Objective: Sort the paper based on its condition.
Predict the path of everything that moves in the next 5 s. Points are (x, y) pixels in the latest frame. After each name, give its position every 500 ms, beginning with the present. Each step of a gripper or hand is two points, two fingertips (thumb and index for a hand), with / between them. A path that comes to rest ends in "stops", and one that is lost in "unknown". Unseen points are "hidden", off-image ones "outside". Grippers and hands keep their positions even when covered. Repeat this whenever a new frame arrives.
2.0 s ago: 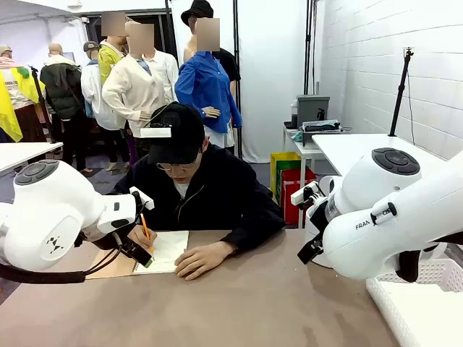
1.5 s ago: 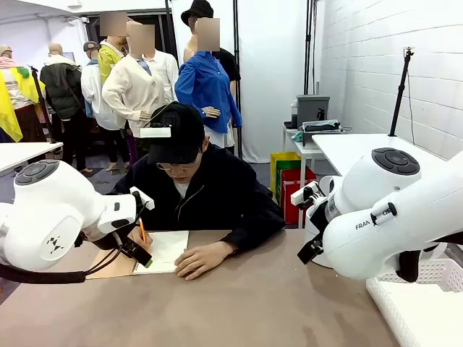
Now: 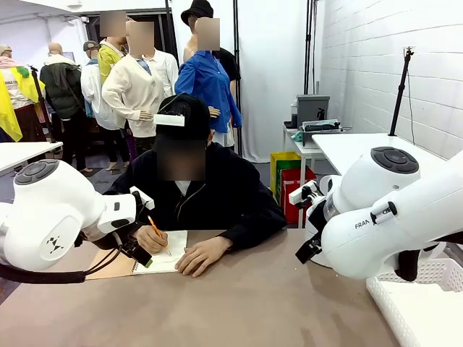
orange pencil: (160, 236) (160, 236) (160, 236) (158, 235) (156, 235) (155, 235) (154, 236) (154, 235) (150, 235) (145, 228) (129, 252)
hand on the left: (166, 241)/(164, 246) (167, 241)/(165, 247) (167, 241)/(165, 246) (165, 241)/(163, 246) (163, 241)/(160, 246) (161, 242)/(158, 247) (160, 242)/(158, 247) (160, 242)/(158, 247) (157, 242)/(154, 247) (150, 232)/(148, 239) (134, 264)/(127, 275)
robot's left gripper: (152, 266)/(131, 251) (165, 252)/(143, 239) (156, 217)/(137, 205) (144, 205)/(126, 191) (146, 205)/(129, 191) (135, 185)/(120, 173) (113, 162)/(102, 148) (104, 154)/(92, 139) (106, 156)/(93, 142) (112, 163)/(101, 150) (115, 165)/(105, 152)
robot's right gripper: (326, 245)/(302, 261) (296, 230)/(272, 246) (301, 205)/(279, 219) (303, 186)/(281, 200) (304, 190)/(282, 204) (292, 174)/(267, 187) (291, 141)/(264, 151) (303, 131)/(278, 142) (306, 134)/(284, 146) (306, 150)/(286, 163) (304, 149)/(283, 163)

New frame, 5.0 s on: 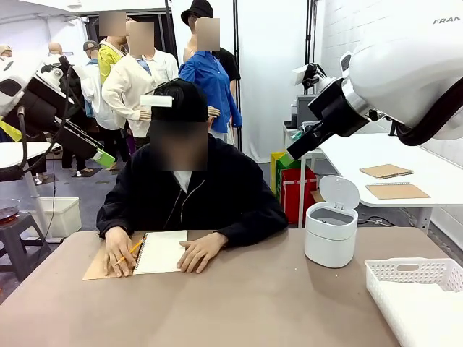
white sheet of paper: (162, 252) (166, 257) (168, 256) (168, 256) (168, 256) (168, 253) (170, 250) (171, 247) (173, 243) (183, 235) (186, 232)
hand on the right: (179, 243)/(178, 267) (156, 257)/(160, 280) (159, 260)/(159, 269) (162, 260)/(159, 270) (165, 259)/(163, 267) (172, 256)/(173, 262) (178, 248)/(181, 255) (182, 242)/(186, 249) (186, 236)/(191, 243) (195, 232)/(194, 239) (199, 231)/(195, 238)
robot's left gripper: (115, 165)/(105, 152) (115, 165)/(105, 152) (114, 166)/(104, 153) (98, 168)/(85, 156) (94, 168)/(81, 155) stops

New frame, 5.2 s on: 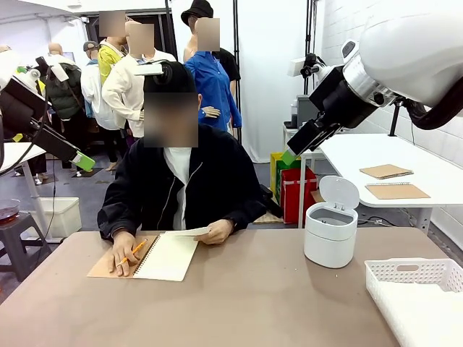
white sheet of paper: (185, 232) (182, 228) (172, 223) (175, 224) (205, 224) (235, 221) (233, 223) (231, 226) (231, 231) stops
orange pencil: (132, 253) (141, 233) (143, 221) (137, 224) (133, 228) (131, 231) (132, 235) (139, 244) (147, 232) (160, 241) (161, 241)
hand on the left: (136, 260)/(127, 275) (150, 238)/(147, 246) (152, 220)/(156, 228) (144, 221)/(148, 231) (141, 228)/(142, 238) (138, 232)/(138, 242) (140, 236)/(139, 246) (148, 248)/(143, 257) (155, 239)/(154, 246) (167, 245)/(166, 251) (169, 245)/(168, 251)
hand on the right: (199, 231)/(195, 239) (194, 224)/(192, 233) (189, 218)/(188, 228) (197, 219)/(194, 228) (215, 221)/(210, 230) (228, 222)/(223, 229) (228, 222)/(223, 230) (230, 224)/(225, 233) (232, 228)/(228, 239) stops
robot's right gripper: (309, 149)/(285, 161) (309, 149)/(285, 161) (309, 149)/(285, 161) (309, 149)/(285, 161) (309, 149)/(285, 161) (309, 149)/(285, 161) (309, 149)/(285, 161) (309, 154)/(285, 163) (299, 180)/(274, 172) (285, 211)/(259, 191) (279, 221)/(253, 200)

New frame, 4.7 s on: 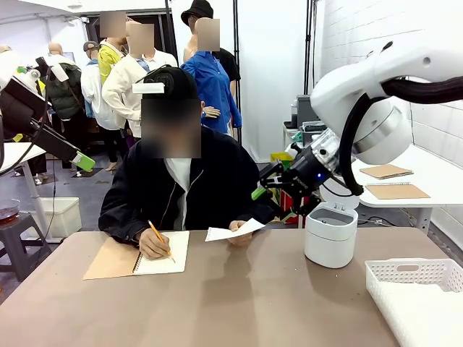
white sheet of paper: (234, 231) (234, 231) (235, 231) (237, 230) (238, 229) (239, 228) (240, 230) (251, 236) (289, 232) (337, 229) (393, 242)
hand on the left: (169, 245)/(168, 251) (169, 245)/(168, 251) (168, 245)/(168, 251) (165, 245)/(164, 250) (163, 245)/(161, 251) stops
hand on the right: (233, 228)/(229, 239) (233, 228)/(229, 239) (233, 228)/(229, 239) (233, 228)/(229, 238) (234, 228)/(229, 238) (234, 227)/(229, 237) (232, 226)/(228, 237) (220, 227)/(221, 238) (198, 236)/(196, 245) (184, 241)/(180, 249) (184, 241)/(180, 249)
robot's right gripper: (279, 220)/(253, 199) (280, 221)/(254, 200) (266, 232)/(246, 205) (257, 241)/(240, 213) (252, 242)/(238, 218) (244, 234)/(240, 225) (242, 229)/(242, 229) (240, 217)/(240, 216) (264, 211)/(264, 211) (329, 217)/(329, 217) (396, 231)/(396, 231)

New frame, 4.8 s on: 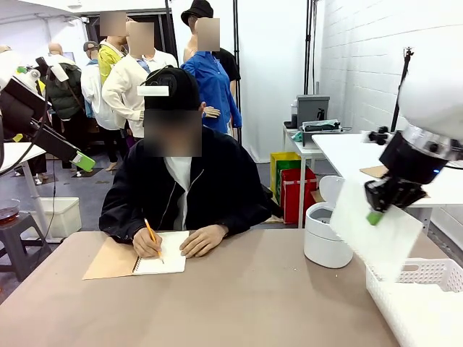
white sheet of paper: (375, 230) (419, 259) (435, 270) (429, 274) (421, 278) (412, 280) (414, 283) (419, 287) (424, 291) (427, 307) (427, 307)
robot's right gripper: (369, 222)/(368, 222) (428, 255)/(427, 255) (431, 265)/(430, 265) (429, 268)/(428, 268) (414, 271)/(414, 271) (406, 273)/(405, 273) (406, 273)/(406, 273) (413, 275)/(406, 274) (459, 271)/(424, 269) outside/(423, 243) outside/(418, 231)

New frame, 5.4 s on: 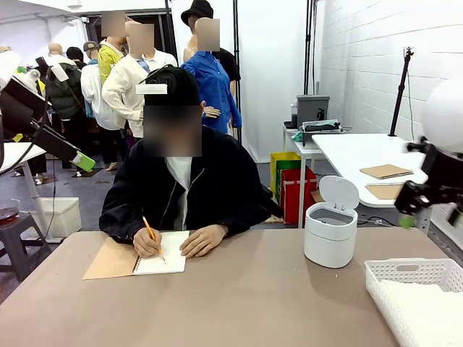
orange pencil: (154, 239) (153, 234) (152, 232) (149, 235) (147, 237) (146, 237) (144, 236) (144, 236) (145, 237) (147, 237) (118, 251)
hand on the left: (161, 244)/(159, 249) (159, 238)/(157, 245) (158, 237)/(156, 242) (155, 239)/(153, 245) (152, 241)/(150, 247) (151, 241)/(149, 247) (150, 241)/(148, 247) (150, 241)/(148, 247) (151, 241)/(149, 247) (153, 241)/(150, 247) (122, 259)/(114, 272)
hand on the right: (184, 241)/(180, 249) (184, 241)/(180, 249) (184, 241)/(180, 249) (184, 241)/(180, 249) (184, 241)/(180, 249) (184, 241)/(180, 249) (184, 241)/(180, 249) (184, 241)/(180, 249) (184, 241)/(180, 249) (184, 241)/(180, 249) (162, 251)/(167, 270)
robot's right gripper: (452, 226)/(407, 227) (359, 181)/(329, 191) (299, 156)/(279, 165) (274, 150)/(257, 155) (274, 153)/(254, 164) (281, 157)/(257, 166) (278, 147)/(253, 154) stops

